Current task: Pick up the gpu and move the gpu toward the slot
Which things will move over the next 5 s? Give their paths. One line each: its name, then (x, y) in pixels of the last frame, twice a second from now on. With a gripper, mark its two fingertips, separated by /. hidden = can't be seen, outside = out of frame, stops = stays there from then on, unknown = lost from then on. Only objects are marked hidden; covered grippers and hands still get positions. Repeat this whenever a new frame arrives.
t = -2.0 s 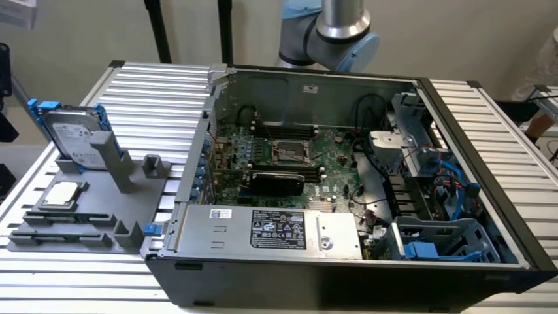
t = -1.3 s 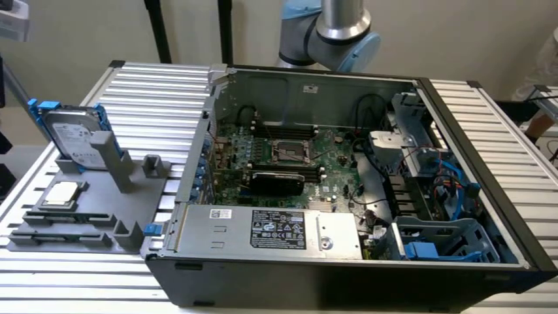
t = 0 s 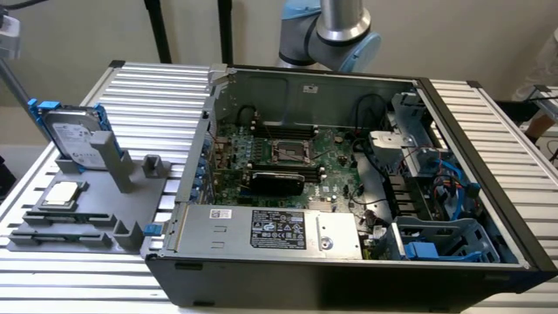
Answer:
gripper: outside outside outside outside (2, 157)/outside (4, 156)/outside (9, 161)/outside (15, 166)/outside (20, 170)/(3, 191) (24, 175)/(9, 195) (29, 179)/(14, 200)

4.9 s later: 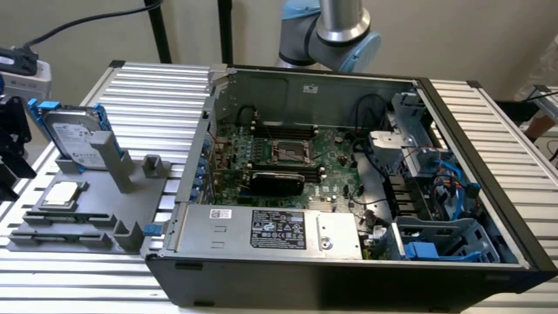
gripper: (28, 178)/(13, 199) (32, 182)/(17, 203) (36, 186)/(21, 207) (39, 190)/(25, 211) (43, 194)/(29, 214) (46, 198)/(33, 218) (49, 202)/(36, 222) (52, 206)/(40, 226) (54, 210)/(42, 230) (56, 214)/(45, 234) (58, 218)/(48, 238)

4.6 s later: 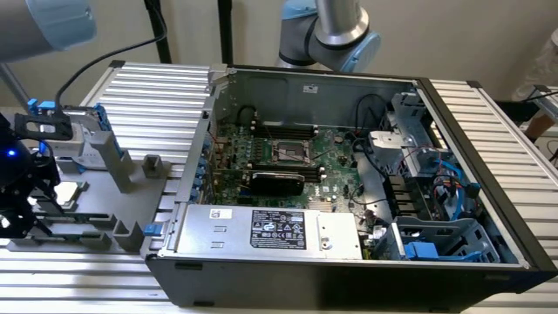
gripper: (56, 215)/(46, 235) (58, 218)/(48, 238) (57, 220)/(47, 239) (57, 222)/(46, 242) (58, 224)/(48, 243) stops

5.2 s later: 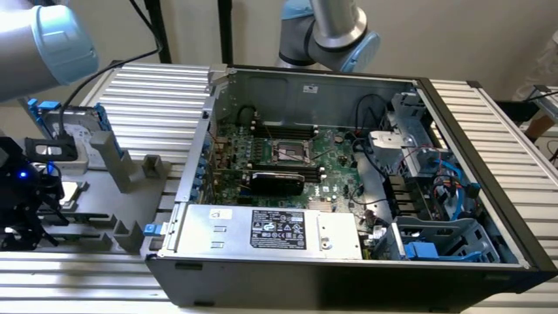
gripper: (62, 226)/(52, 245) (63, 226)/(55, 245) (64, 226)/(55, 245) (66, 226)/(57, 245) (66, 227)/(58, 245) (67, 227)/(59, 246) (67, 228)/(60, 246) (67, 231)/(61, 244) (67, 233)/(63, 241) stops

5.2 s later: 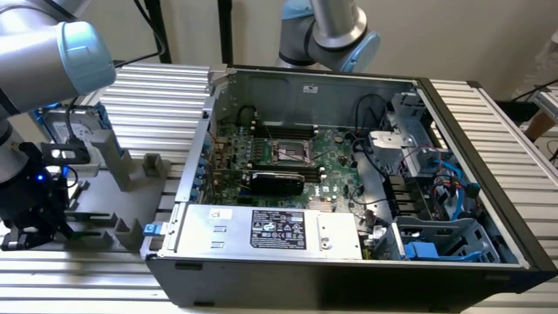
green memory circuit board: (58, 235) (58, 235) (57, 235) (57, 235) (54, 233) (51, 229) (47, 223) (43, 216) (41, 208) (40, 199) (39, 189)
gripper: (65, 236)/(64, 238) (65, 236)/(64, 238) (65, 236)/(64, 238) (64, 235)/(63, 237) (62, 233)/(61, 235) (57, 229)/(56, 232) (51, 223)/(50, 226) (46, 216)/(45, 218) (41, 208)/(40, 210) (37, 199)/(35, 201) (38, 189)/(36, 191)

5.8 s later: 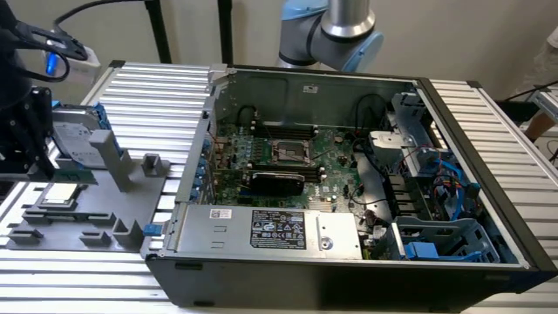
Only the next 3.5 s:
green memory circuit board: (38, 174) (45, 165) (52, 156) (59, 147) (66, 138) (80, 130) (94, 123) (103, 119)
gripper: (46, 173)/(45, 176) (52, 165)/(51, 167) (60, 156)/(59, 158) (68, 146)/(67, 149) (80, 136)/(78, 139) (93, 128)/(92, 130) (108, 121)/(107, 123) (122, 115)/(121, 117)

